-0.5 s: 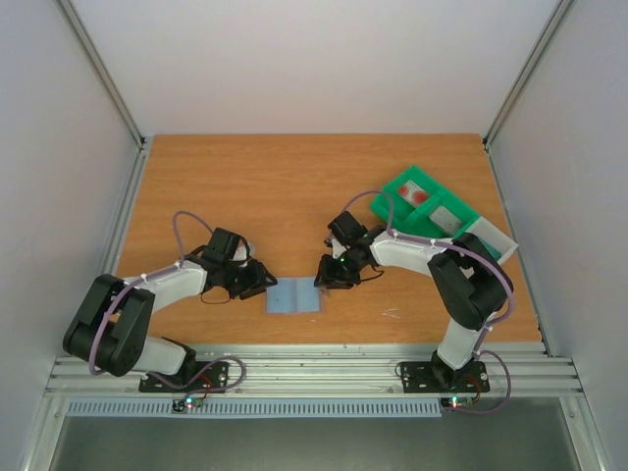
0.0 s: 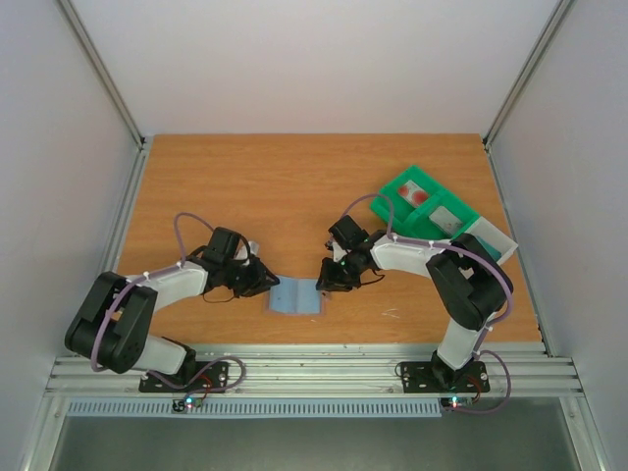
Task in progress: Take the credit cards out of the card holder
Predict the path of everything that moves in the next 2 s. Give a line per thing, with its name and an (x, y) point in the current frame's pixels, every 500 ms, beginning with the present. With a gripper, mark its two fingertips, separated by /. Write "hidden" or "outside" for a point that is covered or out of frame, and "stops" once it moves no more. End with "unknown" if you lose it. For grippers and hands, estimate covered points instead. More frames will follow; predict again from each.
robot's left gripper: (274, 285)/(279, 282) (287, 279)/(287, 279) (276, 280)/(282, 275) (243, 265)/(272, 255) (212, 236)/(246, 234)
robot's right gripper: (317, 290)/(324, 289) (316, 287)/(320, 286) (316, 283)/(322, 281) (319, 264)/(333, 259) (325, 240)/(357, 226)

